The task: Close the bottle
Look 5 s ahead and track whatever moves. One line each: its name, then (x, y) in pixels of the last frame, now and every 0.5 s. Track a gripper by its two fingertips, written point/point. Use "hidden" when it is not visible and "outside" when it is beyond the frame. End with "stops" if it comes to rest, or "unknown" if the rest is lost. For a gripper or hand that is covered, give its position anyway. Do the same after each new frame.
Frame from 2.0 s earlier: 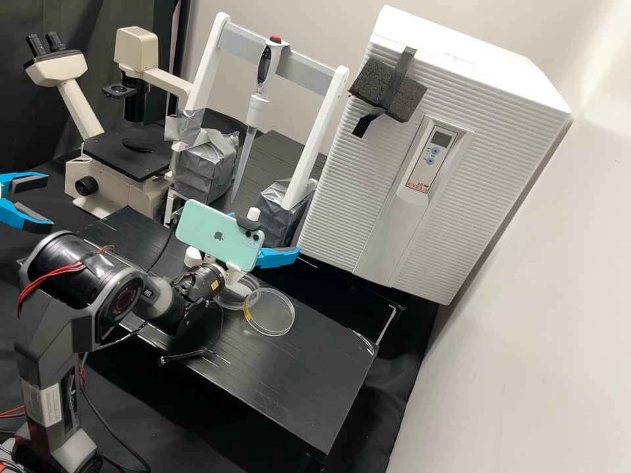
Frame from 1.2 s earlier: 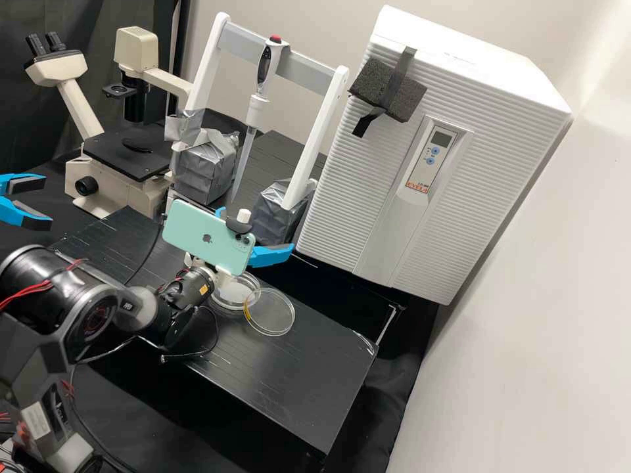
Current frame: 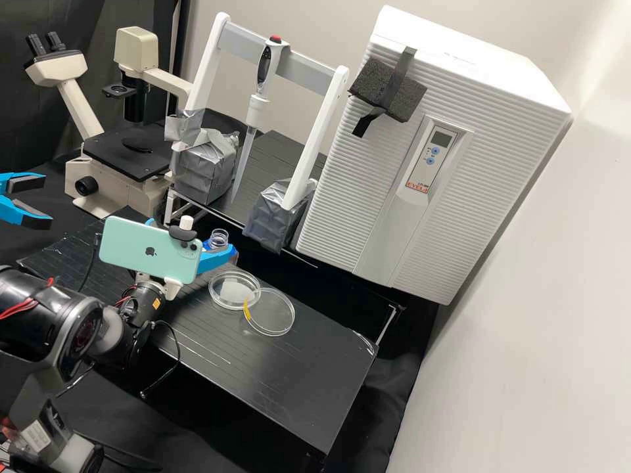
robot's right gripper: (234, 251)/(147, 221) (197, 241)/(178, 235) (197, 241)/(178, 234) (198, 239)/(178, 233) (198, 239)/(178, 233) (198, 239)/(179, 233) (223, 203)/(204, 197) (228, 210)/(210, 204) (239, 213)/(222, 207) (241, 213)/(224, 207) (243, 219)/(225, 213)

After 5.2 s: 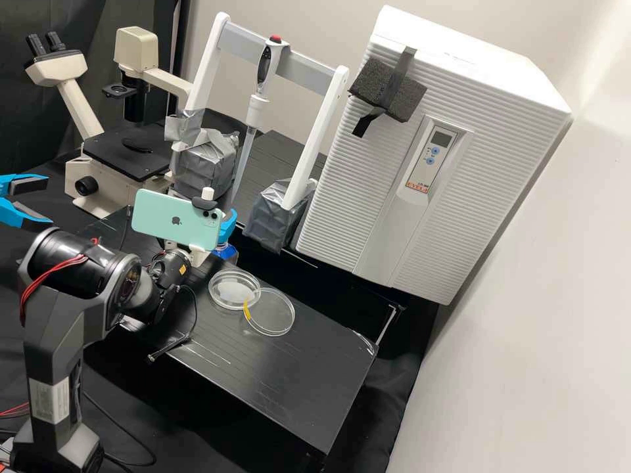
robot's right gripper: (230, 210)/(212, 204) (241, 213)/(224, 207) (242, 217)/(225, 211) (241, 218)/(224, 212) (237, 215)/(220, 209) (238, 217)/(221, 210) (240, 220)/(223, 213) (240, 219)/(222, 213) (240, 217)/(223, 210) (241, 222)/(224, 214) (234, 223)/(217, 216)

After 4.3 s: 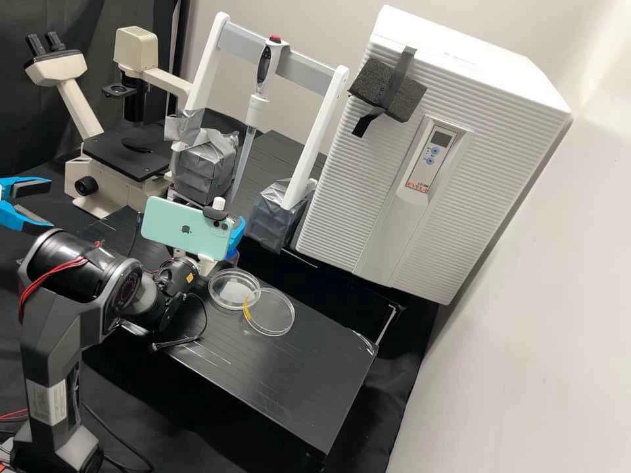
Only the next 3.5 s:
robot's right gripper: (240, 220)/(223, 213) (239, 219)/(222, 212) (241, 217)/(224, 210) (241, 222)/(224, 215) (234, 223)/(217, 216) (236, 229)/(219, 221) (257, 249)/(180, 216) (254, 243)/(173, 212)

